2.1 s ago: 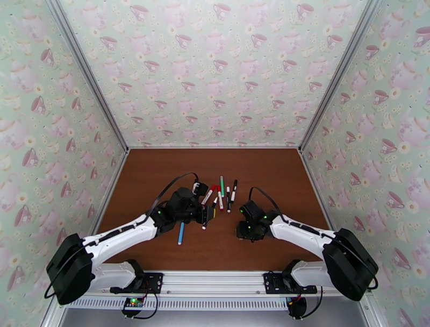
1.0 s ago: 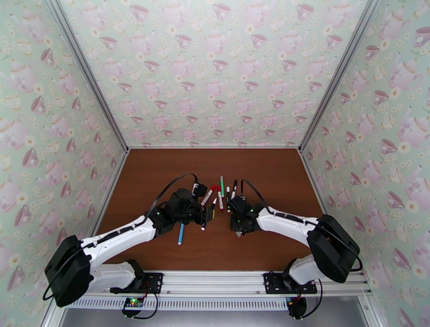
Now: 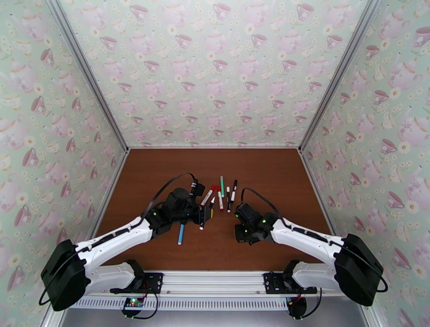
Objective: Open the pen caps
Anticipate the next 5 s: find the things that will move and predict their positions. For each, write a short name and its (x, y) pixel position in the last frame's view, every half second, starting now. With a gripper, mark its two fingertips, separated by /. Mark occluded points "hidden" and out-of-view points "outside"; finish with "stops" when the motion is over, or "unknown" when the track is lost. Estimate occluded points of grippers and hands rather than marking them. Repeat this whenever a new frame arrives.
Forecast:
black pen with white end: (208, 213) (207, 214) (206, 215) (206, 215) (206, 215) (206, 215) (206, 215) (205, 215) (203, 216) (196, 222) (192, 229)
left gripper: (212, 213)/(211, 214) (212, 213)/(211, 215) (212, 215)/(210, 216) (211, 215)/(210, 216) (210, 215)/(209, 216) (210, 215)/(209, 216) (210, 215)/(209, 216) (210, 215)/(209, 216) (208, 215)/(207, 216) (202, 221)/(200, 222) (194, 228)/(191, 228)
right gripper: (237, 233)/(241, 233) (234, 231)/(240, 231) (232, 229)/(238, 229) (228, 224)/(234, 224) (226, 223)/(232, 223) (228, 222)/(234, 222) (230, 222)/(236, 222) (230, 223)/(236, 223) (230, 223)/(236, 223) (228, 221)/(233, 222) (223, 220)/(227, 221)

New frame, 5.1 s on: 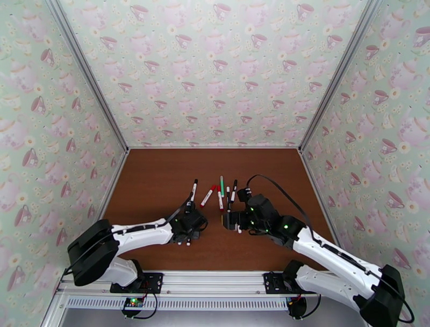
white marker: (193, 192) (193, 192) (193, 192) (193, 192) (193, 192) (193, 192) (194, 192) (195, 192) (207, 198) (222, 207) (230, 211)
black marker cap: (196, 182) (196, 182) (196, 182) (196, 182) hidden hidden hidden hidden (210, 184) (227, 192) (236, 196)
left gripper: (193, 229)/(189, 229) (191, 229)/(188, 229) (189, 229)/(184, 228) (195, 210)/(186, 210) (198, 192)/(189, 192) (197, 189)/(191, 189) (196, 190)/(193, 189) (197, 189)/(194, 189) (209, 195)/(207, 196) (225, 205)/(223, 206) (232, 208)/(231, 209)
right gripper: (222, 219)/(226, 221) (224, 219)/(228, 221) (224, 219)/(228, 221) (227, 218)/(231, 220) (227, 217)/(232, 219) (227, 217)/(231, 219) (227, 216)/(231, 219) (225, 214)/(229, 218) (228, 203)/(236, 210) (232, 193)/(246, 204) (230, 191)/(244, 203)

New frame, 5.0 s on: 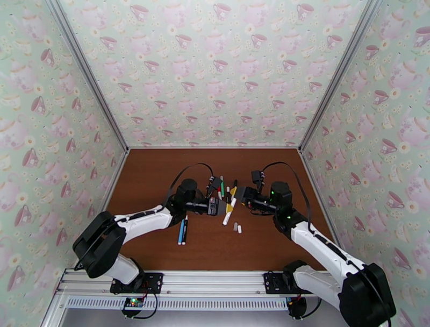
white marker: (230, 211) (230, 211) (230, 212) (231, 213) (232, 214) (235, 215) (237, 216) (236, 215) (236, 217) (235, 220) (234, 223)
black marker cap: (236, 196) (237, 196) (237, 196) (238, 197) (239, 198) (242, 200) (244, 201) (243, 201) hidden hidden hidden
left gripper: (232, 208)/(231, 209) (233, 208)/(232, 209) (233, 209)/(232, 210) (233, 210)/(232, 211) (236, 211)/(235, 212) (242, 213)/(241, 214) (244, 215)/(243, 216) (244, 216)/(242, 216) (242, 218)/(240, 219) (241, 223)/(239, 223) (240, 227)/(238, 228)
right gripper: (230, 191)/(244, 203) (231, 192)/(241, 200) (231, 192)/(235, 196) (231, 193)/(234, 195) (233, 194)/(236, 196) (237, 195)/(239, 197) (239, 196)/(241, 198) (238, 195)/(240, 197) (240, 193)/(242, 195) (244, 188)/(246, 191) (248, 184)/(249, 186)

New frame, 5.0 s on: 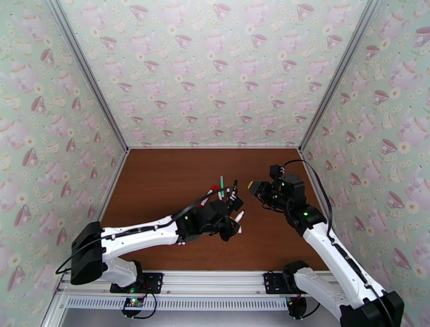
white marker: (234, 223) (219, 217) (213, 215) (214, 216) (214, 216) (213, 217) (210, 218) (203, 221) (199, 224) (197, 227) (193, 229)
left gripper: (240, 227)/(238, 228) (224, 219)/(223, 220) (219, 216)/(217, 217) (219, 216)/(218, 218) (219, 217)/(218, 218) (218, 218)/(217, 219) (215, 219)/(213, 220) (208, 221)/(206, 222) (204, 225)/(200, 225) (199, 229)/(195, 228) (195, 230)/(191, 230)
right gripper: (248, 184)/(249, 186) (244, 205)/(245, 207) (242, 217)/(244, 219) (241, 222)/(243, 223) (240, 224)/(243, 225) (239, 223)/(243, 225) (236, 220)/(242, 223) (233, 212)/(238, 216) (234, 208)/(238, 212) stops

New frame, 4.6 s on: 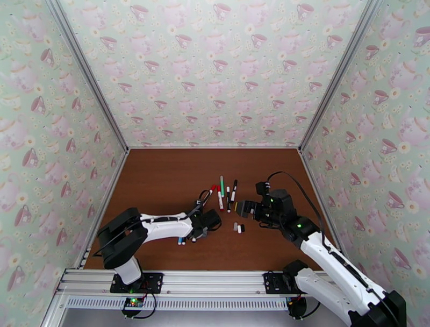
white marker with red end: (207, 198) (207, 198) (207, 198) (207, 198) (207, 198) (207, 198) (210, 201) (215, 205) (219, 208) (221, 210) (223, 211)
red marker cap: (213, 188) (213, 188) (213, 188) (213, 188) (213, 188) (213, 188) (217, 190) (221, 192) (226, 195) (228, 196) (229, 196)
left gripper: (198, 229)/(194, 229) (194, 231)/(190, 230) (197, 226)/(189, 225) (203, 214)/(194, 213) (210, 201)/(202, 199) (211, 199)/(203, 196) (214, 202)/(208, 199) (217, 206)/(213, 205) (220, 210)/(218, 210) (222, 212)/(220, 212) (224, 214)/(222, 214)
right gripper: (234, 207)/(239, 211) (234, 207)/(239, 211) (235, 207)/(239, 211) (235, 207)/(240, 211) (235, 207)/(240, 211) (234, 207)/(239, 211) (233, 203)/(240, 209) (231, 198)/(240, 207) (229, 193)/(240, 204) (228, 192)/(238, 201) (227, 192)/(234, 198)

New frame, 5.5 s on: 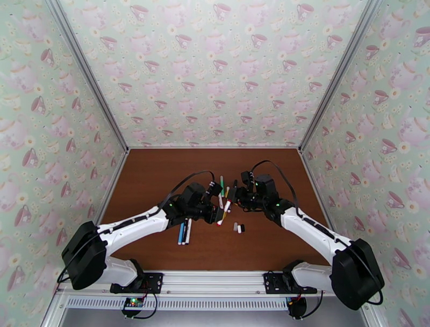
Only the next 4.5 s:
white marker with red end: (224, 212) (224, 211) (224, 210) (224, 209) (223, 209) (223, 209) (224, 211) (226, 216) (216, 211) (212, 209)
red marker cap: (230, 197) (231, 196) (231, 195) (231, 194) (231, 194) (232, 193) (236, 190) (246, 181) (249, 202) (250, 222)
left gripper: (225, 215)/(223, 215) (227, 213)/(225, 214) (229, 212)/(227, 213) (230, 211)/(228, 212) (231, 211)/(230, 212) (232, 211)/(231, 212) (233, 214)/(232, 216) (233, 223)/(231, 225) (224, 216)/(223, 217) (220, 213)/(219, 214)
right gripper: (226, 192)/(230, 195) (226, 191)/(229, 194) (226, 190)/(228, 193) (226, 190)/(228, 192) (226, 189)/(228, 191) (226, 189)/(228, 191) (230, 185)/(232, 187) (241, 176)/(243, 178) (243, 196)/(244, 198) (243, 216)/(245, 218)

